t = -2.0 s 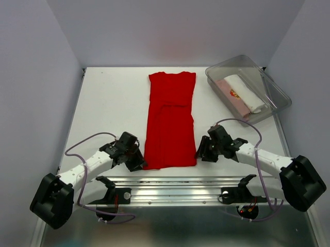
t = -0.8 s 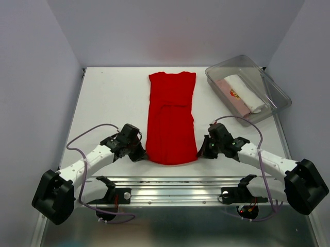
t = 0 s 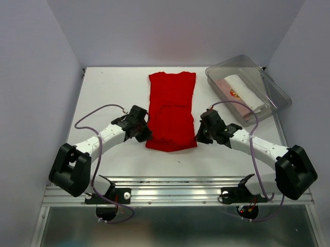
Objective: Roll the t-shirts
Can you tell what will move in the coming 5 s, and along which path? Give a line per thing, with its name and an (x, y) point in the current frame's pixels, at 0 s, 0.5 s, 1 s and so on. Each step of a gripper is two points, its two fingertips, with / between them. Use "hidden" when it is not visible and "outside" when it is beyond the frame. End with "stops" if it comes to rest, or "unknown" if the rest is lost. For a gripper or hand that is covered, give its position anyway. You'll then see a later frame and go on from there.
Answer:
robot's left gripper: (152, 137)/(152, 137) (150, 141)/(150, 141) (148, 153)/(148, 153) (149, 150)/(149, 150) (150, 146)/(150, 146) (149, 145)/(149, 145) (143, 140)/(153, 134) (145, 132)/(145, 132) (152, 139)/(152, 139) (149, 140)/(149, 140) (147, 143)/(147, 143)
robot's right gripper: (195, 139)/(195, 139) (194, 140)/(194, 140) (194, 150)/(194, 150) (195, 146)/(195, 146) (196, 143)/(196, 143) (195, 140)/(195, 140) (190, 132)/(198, 134) (180, 141)/(180, 141) (174, 143)/(174, 143) (176, 141)/(176, 141) (186, 132)/(186, 132)

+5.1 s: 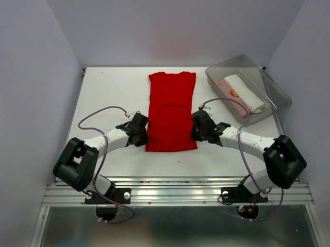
robot's left gripper: (147, 142)/(147, 142) (148, 140)/(148, 140) (154, 139)/(154, 139) (153, 140)/(153, 140) (148, 137)/(148, 137) (142, 139)/(149, 136) (142, 150)/(152, 145) (149, 151)/(150, 150) (148, 152)/(148, 152) stops
robot's right gripper: (190, 135)/(190, 135) (194, 140)/(194, 140) (194, 140)/(194, 140) (194, 140)/(194, 140) (197, 140)/(197, 140) (195, 137)/(201, 139) (193, 144)/(200, 146) (192, 146)/(196, 148) (193, 148)/(193, 148) (194, 151)/(194, 151) (197, 155)/(197, 155)

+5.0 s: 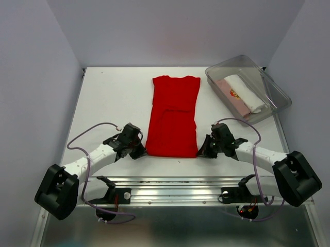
robot's left gripper: (147, 153)/(147, 153) (147, 149)/(147, 149) (148, 146)/(148, 146) (148, 147)/(148, 147) (147, 149)/(147, 149) (149, 142)/(149, 142) (150, 139)/(150, 139) (151, 136)/(151, 136) (150, 130)/(154, 128) (148, 119)/(148, 119) (153, 134)/(153, 134)
robot's right gripper: (197, 155)/(197, 155) (199, 153)/(199, 153) (199, 151)/(199, 151) (200, 150)/(200, 150) (200, 153)/(200, 153) (201, 148)/(201, 148) (200, 139)/(200, 139) (201, 138)/(201, 138) (197, 129)/(200, 130) (197, 128)/(197, 128) (195, 139)/(195, 139)

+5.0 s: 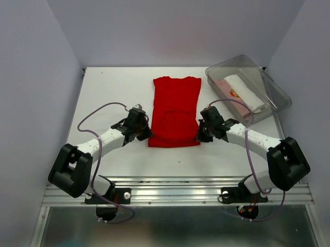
robot's left gripper: (153, 134)/(153, 134) (154, 133)/(154, 133) (158, 126)/(158, 126) (166, 134)/(166, 134) (168, 133)/(168, 133) (165, 133)/(165, 133) (163, 136)/(165, 136) (163, 136)/(165, 135) (159, 133)/(160, 132) (156, 128)/(157, 128) (156, 134)/(157, 134)
robot's right gripper: (195, 139)/(195, 139) (195, 133)/(195, 133) (195, 135)/(195, 135) (194, 132)/(194, 132) (195, 133)/(195, 133) (188, 130)/(188, 130) (184, 130)/(184, 130) (189, 123)/(189, 123) (198, 129)/(198, 129) (198, 122)/(198, 122) (197, 133)/(197, 133)

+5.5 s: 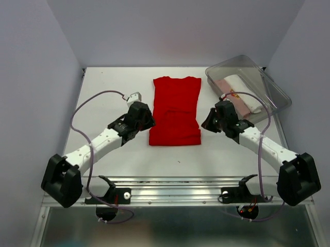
robot's left gripper: (147, 123)/(154, 120) (144, 145)/(152, 141) (148, 145)/(153, 142) (153, 142)/(153, 142) (152, 143)/(152, 143) (153, 150)/(153, 150) (154, 146)/(154, 146) (153, 142)/(153, 142) (152, 130)/(152, 130) (154, 123)/(154, 123) (151, 125)/(154, 123)
robot's right gripper: (202, 125)/(203, 125) (197, 142)/(204, 145) (196, 142)/(200, 144) (198, 143)/(198, 143) (199, 142)/(199, 142) (201, 148)/(201, 148) (203, 147)/(203, 147) (202, 142)/(202, 142) (200, 133)/(200, 133) (200, 128)/(200, 128) (200, 124)/(202, 125)

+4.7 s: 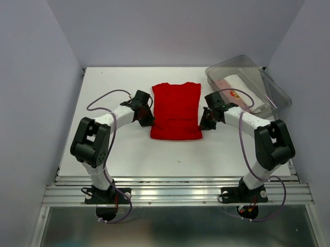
red t-shirt: (176, 112) (176, 112) (176, 112) (177, 112) (178, 117) (179, 125) (179, 125) (179, 125) (178, 126) (176, 126) (173, 128)
robot's left gripper: (154, 124)/(154, 124) (147, 124)/(154, 121) (157, 116)/(157, 116) (157, 129)/(157, 129) (154, 132)/(154, 132) (147, 123)/(147, 123) (123, 108)/(123, 108) (120, 117)/(120, 117) (121, 119)/(121, 119) (121, 120)/(121, 120) (123, 124)/(123, 123)
robot's right gripper: (200, 128)/(200, 128) (198, 122)/(205, 124) (196, 120)/(196, 120) (196, 131)/(196, 131) (194, 139)/(194, 139) (190, 142)/(192, 143) (167, 142)/(176, 135) (168, 153)/(175, 141) (171, 145)/(171, 145) (160, 145)/(160, 145) (153, 144)/(153, 144)

